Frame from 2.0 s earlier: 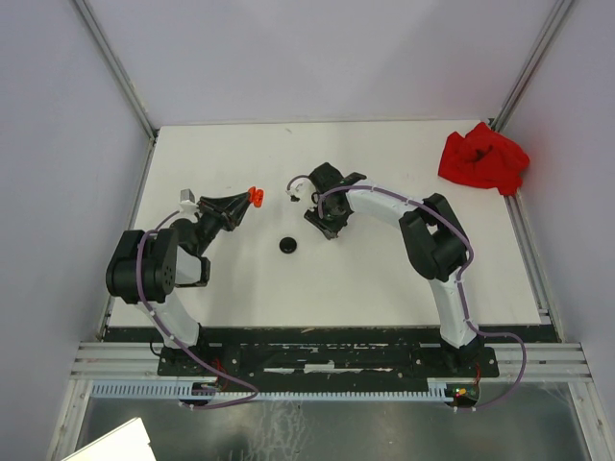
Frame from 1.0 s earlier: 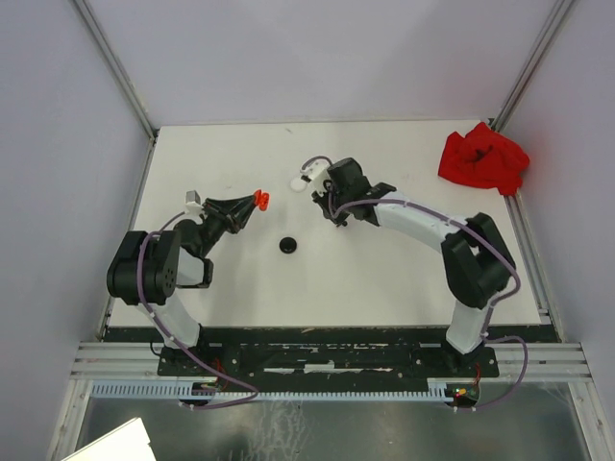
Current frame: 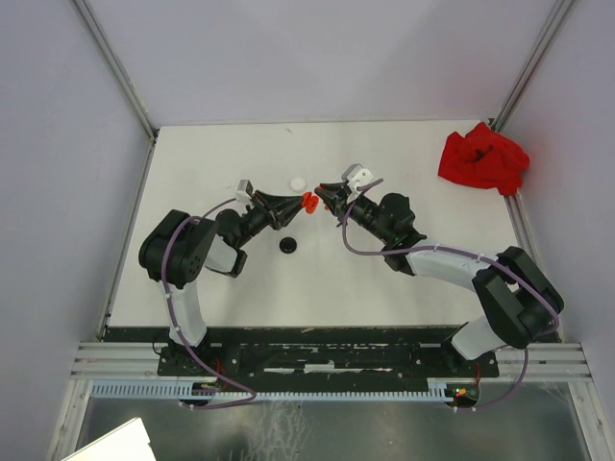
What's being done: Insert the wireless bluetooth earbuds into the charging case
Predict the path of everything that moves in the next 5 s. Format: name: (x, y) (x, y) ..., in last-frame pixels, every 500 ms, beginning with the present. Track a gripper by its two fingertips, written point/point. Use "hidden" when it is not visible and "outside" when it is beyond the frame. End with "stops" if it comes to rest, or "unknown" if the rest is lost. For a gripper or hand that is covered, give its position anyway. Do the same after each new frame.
orange earbud: (318, 189) (317, 192) (316, 193) (315, 197) (315, 197) (316, 198) (316, 198) (316, 199) stops
robot's right gripper: (316, 189)/(318, 186) (315, 192)/(318, 189) (315, 192)/(318, 189) (314, 198)/(316, 195) (314, 197)/(316, 194) (314, 196)/(316, 193) (314, 196)/(316, 193) (315, 199)/(317, 196) (315, 201)/(317, 198) (311, 209)/(321, 197) (323, 177)/(344, 162)

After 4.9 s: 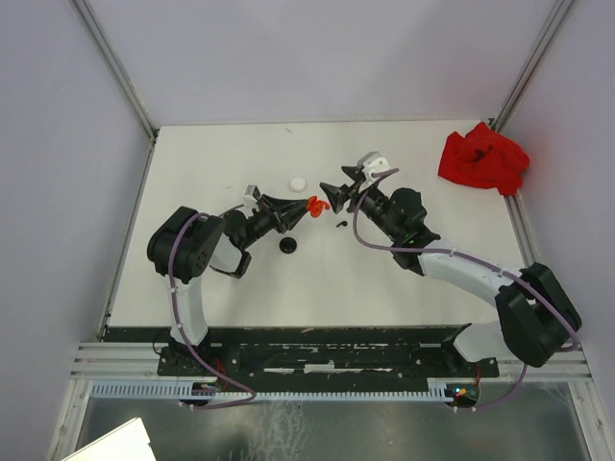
orange charging case: (314, 206) (314, 206) (315, 206) (315, 207) (316, 208) (316, 208) (306, 208) (296, 208) (287, 207) (276, 205) (274, 205)
orange earbud: (313, 203) (313, 203) (313, 203) (314, 204) (313, 205) (313, 205) (304, 205) (294, 205) (285, 203) (273, 201) (271, 201)
robot's left gripper: (309, 205)/(308, 202) (309, 205)/(308, 201) (310, 205)/(308, 201) (311, 207)/(310, 203) (311, 207)/(310, 203) (311, 207)/(310, 203) (311, 206)/(309, 202) (290, 208)/(289, 204) (281, 206)/(280, 202) (269, 205)/(267, 201) (267, 205)/(265, 201)
robot's right gripper: (320, 184)/(340, 168) (332, 198)/(357, 187) (327, 209)/(352, 199) (321, 206)/(345, 195) (317, 206)/(342, 195) (316, 204)/(341, 193) (318, 199)/(343, 188) (328, 196)/(353, 187) (313, 201)/(336, 192) (308, 209)/(329, 200) (304, 208)/(325, 200)

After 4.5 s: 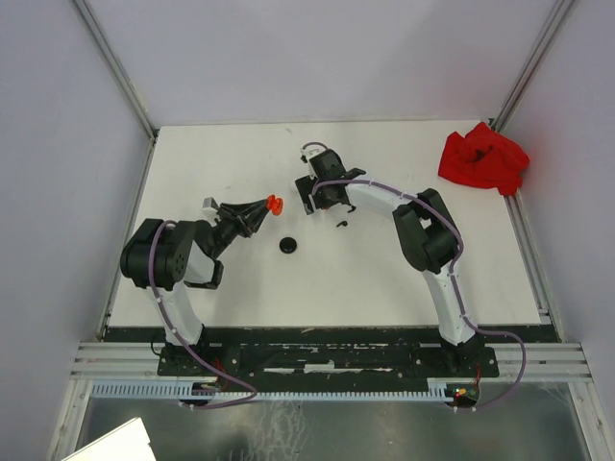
robot's right gripper: (307, 209)/(329, 200) (304, 208)/(325, 200) (301, 210)/(321, 202) (303, 216)/(323, 208) (308, 221)/(328, 213) (310, 217)/(330, 208) (316, 199)/(337, 192) (323, 213)/(341, 208) (325, 214)/(339, 210) (326, 213)/(336, 210) (329, 212)/(333, 211)

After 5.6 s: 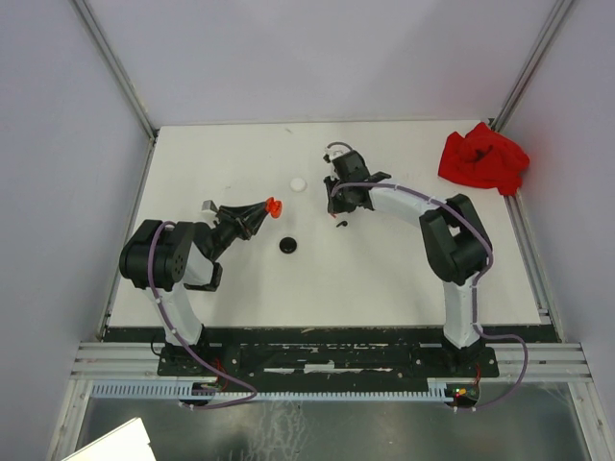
orange charging case: (274, 207) (294, 209) (302, 209) (305, 208) (306, 207) (306, 205) (307, 205) (307, 205) (307, 205) (310, 205) (314, 203)
orange earbud: (271, 204) (291, 205) (300, 205) (303, 204) (304, 203) (304, 201) (305, 201) (305, 201) (305, 201) (308, 201) (312, 199)
orange earbud: (333, 214) hidden (319, 188) (311, 200) stops
robot's left gripper: (269, 208)/(267, 204) (287, 209)/(286, 205) (296, 208)/(295, 204) (300, 207)/(299, 203) (301, 206)/(300, 202) (302, 205)/(300, 201) (302, 204)/(300, 200) (302, 204)/(301, 200) (302, 204)/(300, 200) (304, 205)/(303, 201) (310, 202)/(308, 199)
robot's right gripper: (330, 209)/(334, 208) (323, 181)/(326, 180) (318, 185)/(321, 183) (307, 202)/(309, 200) (307, 203)/(309, 201) (308, 203)/(310, 201) (309, 202)/(311, 200) (309, 205)/(313, 202) (311, 201)/(322, 191) (332, 186)/(353, 181) (340, 209)/(361, 203)

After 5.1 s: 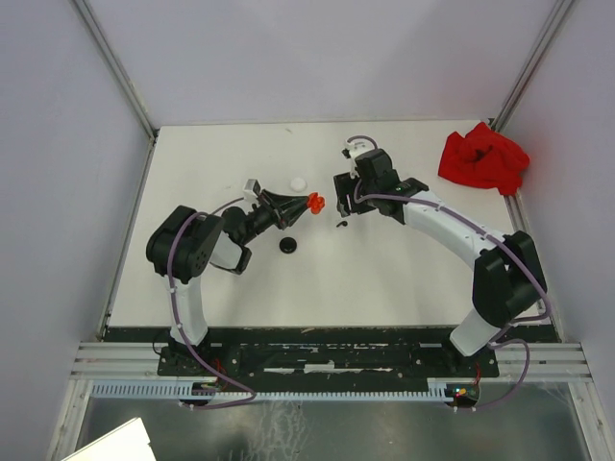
orange charging case: (315, 203) (319, 203) (318, 203) (317, 200) (317, 199) (318, 204) (318, 203) (312, 199) (293, 195) (292, 202) (289, 205)
robot's left gripper: (310, 203)/(309, 199) (314, 202)/(312, 199) (314, 204)/(313, 201) (309, 199)/(308, 195) (313, 205)/(313, 200) (313, 204)/(312, 199) (313, 206)/(312, 201) (309, 205)/(308, 201) (287, 201)/(287, 197) (286, 204)/(286, 200) (282, 210)/(285, 201)
robot's right gripper: (338, 208)/(359, 201) (329, 207)/(349, 200) (318, 218)/(337, 210) (329, 231)/(350, 222) (312, 224)/(334, 209) (309, 213)/(332, 198) (318, 208)/(343, 194) (334, 206)/(362, 194) (334, 200)/(363, 189) (312, 223)/(335, 209) (294, 253)/(312, 234)

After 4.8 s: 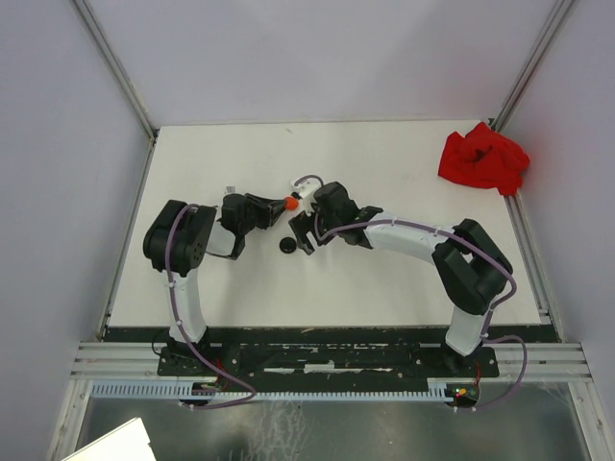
black charging case: (288, 245) (288, 245) (288, 245) (288, 245) (288, 245) (304, 235) (316, 226) stops
robot's left gripper: (284, 207)/(285, 202) (277, 211)/(281, 201) (257, 211)/(264, 200) (239, 216)/(250, 196) (237, 209)/(248, 190) (249, 207)/(258, 192) (294, 225)/(301, 216) (304, 224)/(309, 219) (311, 223)/(315, 219) stops
robot's right gripper: (299, 245)/(318, 227) (290, 256)/(307, 237) (284, 258)/(299, 239) (284, 257)/(298, 240) (284, 252)/(294, 241) (304, 251)/(314, 239) (312, 231)/(322, 219) (310, 233)/(320, 221) (311, 234)/(320, 222) (311, 234)/(321, 222) (310, 232)/(327, 212)

